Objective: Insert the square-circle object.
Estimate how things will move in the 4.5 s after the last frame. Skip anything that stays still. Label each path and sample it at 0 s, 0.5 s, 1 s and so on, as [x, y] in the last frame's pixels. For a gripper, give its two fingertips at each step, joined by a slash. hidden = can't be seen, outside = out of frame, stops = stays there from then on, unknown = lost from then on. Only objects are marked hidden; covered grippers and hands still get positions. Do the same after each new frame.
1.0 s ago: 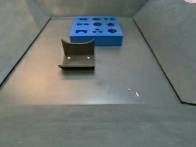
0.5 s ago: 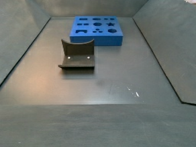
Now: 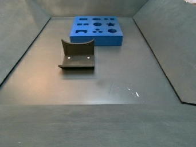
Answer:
red square-circle peg: hidden [108, 0] [109, 0] [110, 2] [112, 7] [111, 9] [110, 9] [109, 12] [110, 17] [108, 19]
robot gripper: outside outside outside outside [113, 4]/[112, 3] [112, 6]/[111, 5] [111, 6]/[111, 5] [110, 10]/[110, 8] [110, 15]/[110, 14] [109, 17]/[108, 15]

